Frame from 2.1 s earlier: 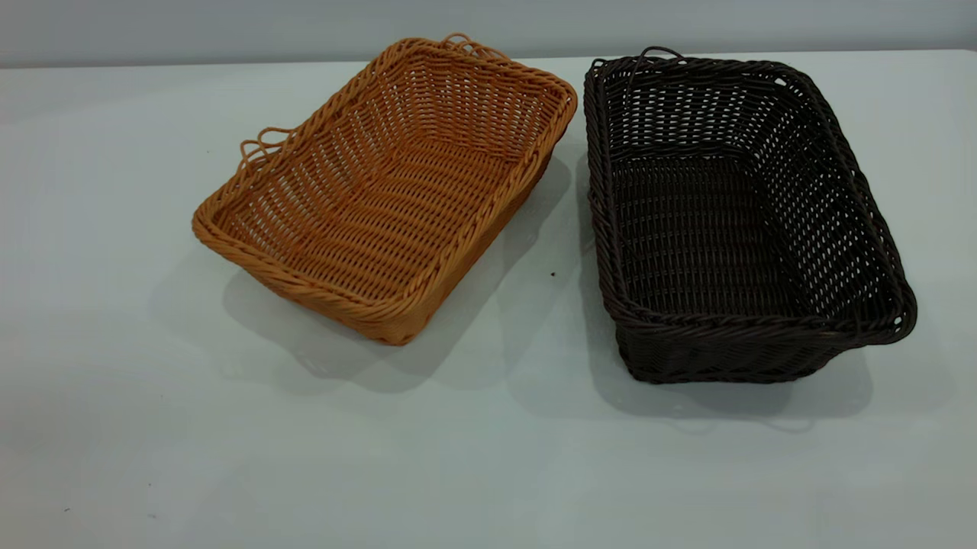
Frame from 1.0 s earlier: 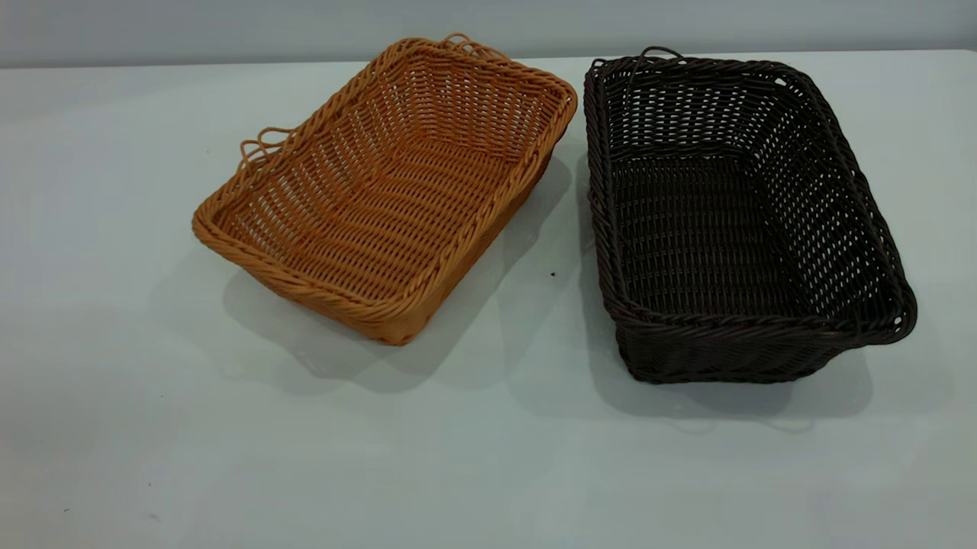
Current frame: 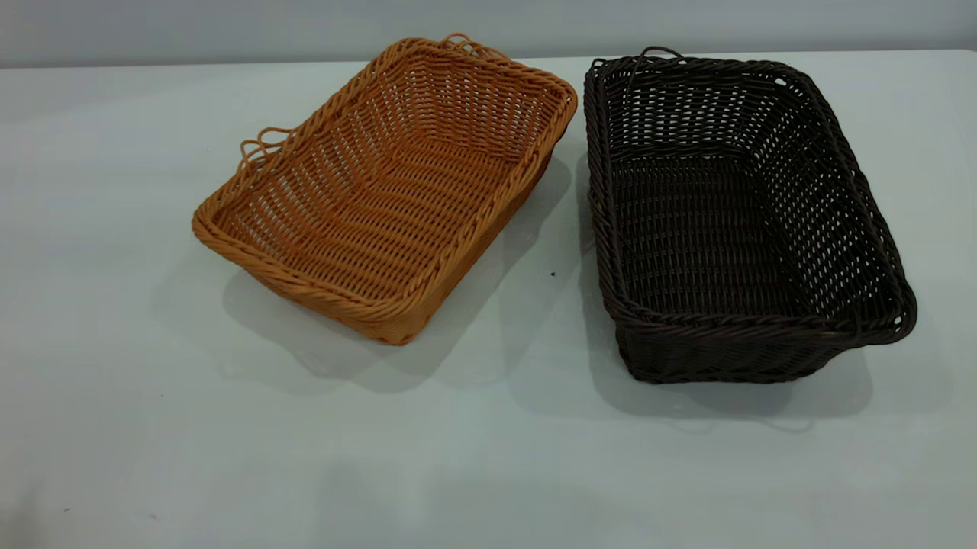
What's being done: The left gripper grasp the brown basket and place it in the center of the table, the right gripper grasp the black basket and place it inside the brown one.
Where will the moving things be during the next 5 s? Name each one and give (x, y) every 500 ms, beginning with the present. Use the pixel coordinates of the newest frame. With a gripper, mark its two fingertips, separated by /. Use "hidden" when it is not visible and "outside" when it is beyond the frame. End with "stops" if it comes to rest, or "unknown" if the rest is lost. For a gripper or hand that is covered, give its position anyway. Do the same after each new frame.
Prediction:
brown wicker basket: (389, 191) (389, 191) (389, 191) (389, 191) (397, 178) (408, 142) (393, 120) (385, 115) (379, 122) (411, 166) (443, 217)
black wicker basket: (739, 218) (739, 218) (739, 218) (739, 218) (739, 218) (739, 218) (739, 218) (733, 214) (750, 165) (850, 48) (864, 21)
robot's left gripper: outside outside (168, 7)/(231, 22) (278, 116)/(328, 130) (345, 148)/(355, 151) (333, 55)/(341, 57) (327, 42)/(335, 44) (323, 34)/(331, 36) (301, 10)/(308, 13) (359, 58)/(363, 63) (492, 163)/(491, 171)
robot's right gripper: outside outside outside outside outside (765, 209)/(838, 283) (672, 297)/(729, 372) (686, 323)/(743, 383) (811, 290)/(819, 298) outside outside

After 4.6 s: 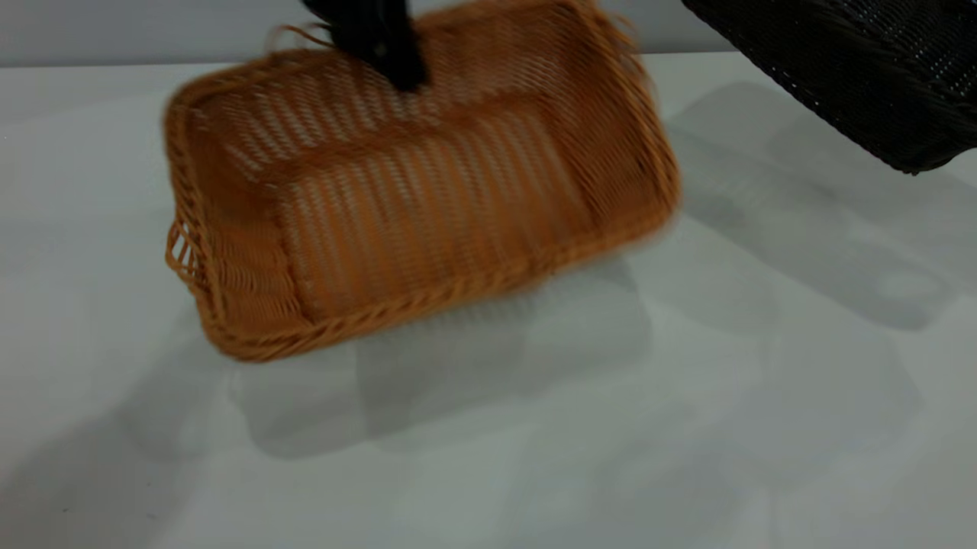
brown wicker basket: (420, 178) (453, 233) (485, 287) stops
black wicker basket: (878, 15) (859, 23) (840, 31) (642, 97) (489, 167) (478, 243) stops
robot's left gripper: (422, 84)/(424, 90) (500, 170)/(497, 184) (501, 77)/(508, 122) outside outside outside outside outside outside stops
robot's right gripper: outside outside outside (799, 100)/(806, 106) (674, 198)/(684, 201) (660, 251)/(671, 254) (641, 226)/(707, 236) outside outside outside outside

